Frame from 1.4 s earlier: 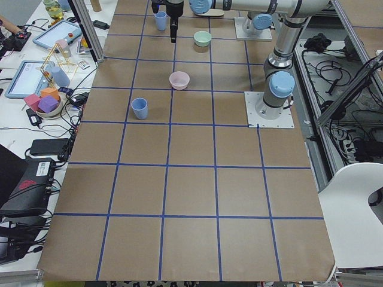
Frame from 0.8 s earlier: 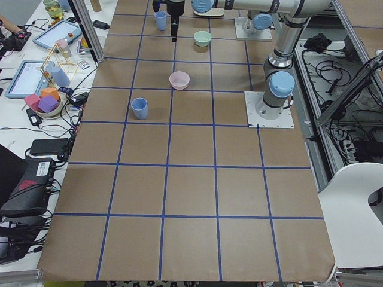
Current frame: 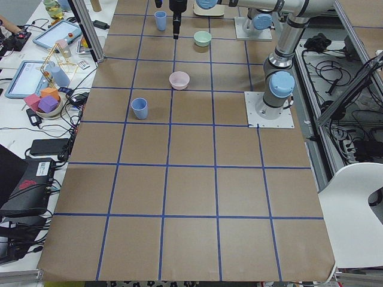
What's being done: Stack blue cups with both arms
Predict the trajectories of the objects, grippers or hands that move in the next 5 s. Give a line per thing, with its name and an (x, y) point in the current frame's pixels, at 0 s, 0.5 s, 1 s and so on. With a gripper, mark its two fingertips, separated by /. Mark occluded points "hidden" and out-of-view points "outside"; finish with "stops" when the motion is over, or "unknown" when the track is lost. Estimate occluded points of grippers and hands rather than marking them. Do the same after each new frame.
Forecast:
blue cup: (139, 108) (139, 108) (139, 108) (139, 108) (145, 93) (151, 76) (157, 60) (157, 56) (156, 54) stops
right gripper: (176, 39)/(176, 36) (157, 68)/(158, 65) (144, 91)/(145, 87) (142, 102)/(143, 97) (147, 87)/(147, 83) (152, 70)/(153, 67) (157, 54)/(158, 52) (157, 50)/(158, 48) (156, 48)/(157, 46) (156, 47)/(156, 44) (166, 46)/(166, 43)

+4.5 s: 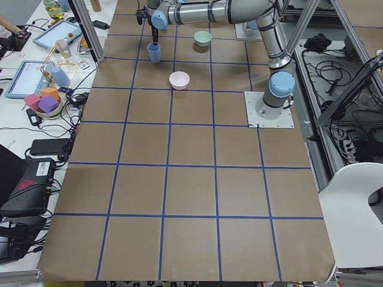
blue cup: hidden hidden hidden (155, 19) (155, 31) (154, 35) (153, 38) (154, 43) (154, 46) stops
right gripper: (156, 47)/(156, 44) (165, 46)/(165, 43) (175, 46)/(175, 43) (179, 48)/(179, 45) (177, 50)/(178, 47) stops
left gripper: outside outside outside (156, 13)/(158, 11) (156, 25)/(158, 24) (155, 28)/(157, 26) (155, 31)/(157, 29) (154, 34)/(158, 30) (154, 35)/(159, 30) outside outside

